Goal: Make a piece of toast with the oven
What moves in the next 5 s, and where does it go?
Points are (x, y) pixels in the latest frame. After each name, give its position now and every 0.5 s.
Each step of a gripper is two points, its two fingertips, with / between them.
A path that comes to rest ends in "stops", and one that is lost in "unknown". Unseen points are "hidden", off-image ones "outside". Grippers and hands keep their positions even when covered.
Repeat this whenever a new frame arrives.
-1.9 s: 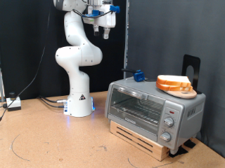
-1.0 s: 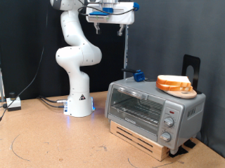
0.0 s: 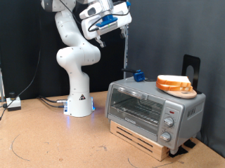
gripper: (105, 47)/(122, 39) (108, 52)/(119, 42) (103, 65)/(117, 54) (103, 70)/(116, 59) (106, 76)/(119, 64) (108, 92)/(122, 81) (112, 99)/(125, 89) (110, 100)/(124, 90) (108, 105)/(122, 94) (106, 108)/(121, 98) (106, 107)/(121, 97)

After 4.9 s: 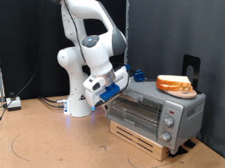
glass oven door with gray handle: (132, 112) (129, 114) (127, 116) (127, 117) (126, 118) (124, 120) (122, 124) (120, 129) (118, 134) (118, 138) (117, 140)
gripper: (107, 107)/(122, 97) (101, 108)/(117, 98) (93, 116)/(110, 108) (93, 120)/(110, 111) (96, 119)/(113, 109) (94, 120)/(111, 110) (87, 129)/(106, 121) (84, 137)/(103, 130) (81, 145)/(101, 137) (79, 154)/(99, 147) (79, 158)/(98, 150)

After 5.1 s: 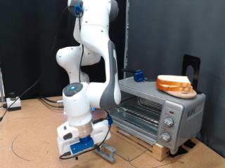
gripper: (78, 157)/(97, 150) (76, 148)/(95, 139) (81, 139)/(99, 128) (87, 118)/(100, 102) (84, 105)/(96, 89) (102, 90)/(105, 72) (106, 80)/(104, 66) (119, 68)/(113, 58) (124, 59)/(116, 51) (130, 47)/(120, 43) (132, 42)/(125, 39)

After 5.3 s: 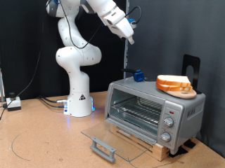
gripper: (131, 43)/(125, 40) (127, 46)/(123, 43) (128, 50)/(124, 47) (134, 63)/(130, 59) (140, 72)/(134, 67) (142, 75)/(137, 71) (142, 79)/(137, 75) (142, 82)/(138, 77) (142, 80)/(139, 77) (140, 78)/(137, 75) (132, 80)/(129, 75)

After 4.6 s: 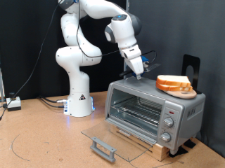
black-handled spatula with blue grip block: (139, 71) (136, 77) stops
gripper: (138, 78)/(135, 74) (132, 81)/(128, 75) (136, 76)/(131, 71) (136, 79)/(132, 74) (138, 80)/(135, 76) (138, 81)/(135, 76) (138, 80)/(136, 77) (138, 80)/(136, 78) (138, 82)/(135, 77) (137, 81)/(134, 76) (136, 81)/(132, 76)

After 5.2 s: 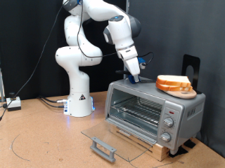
black-handled spatula with blue grip block: (135, 78) (135, 78) (135, 78) (134, 72) (133, 67) (130, 64) (119, 67) (108, 70) (115, 72) (121, 73) (126, 74)
gripper: (136, 80)/(133, 76) (136, 80)/(132, 76) (135, 79)/(133, 77) (135, 76)/(133, 74) (134, 66)/(132, 64) (128, 66)/(127, 64) (113, 70)/(114, 68) (107, 73)/(107, 70) (110, 76)/(110, 73) (120, 75)/(120, 73) (127, 77)/(126, 74)

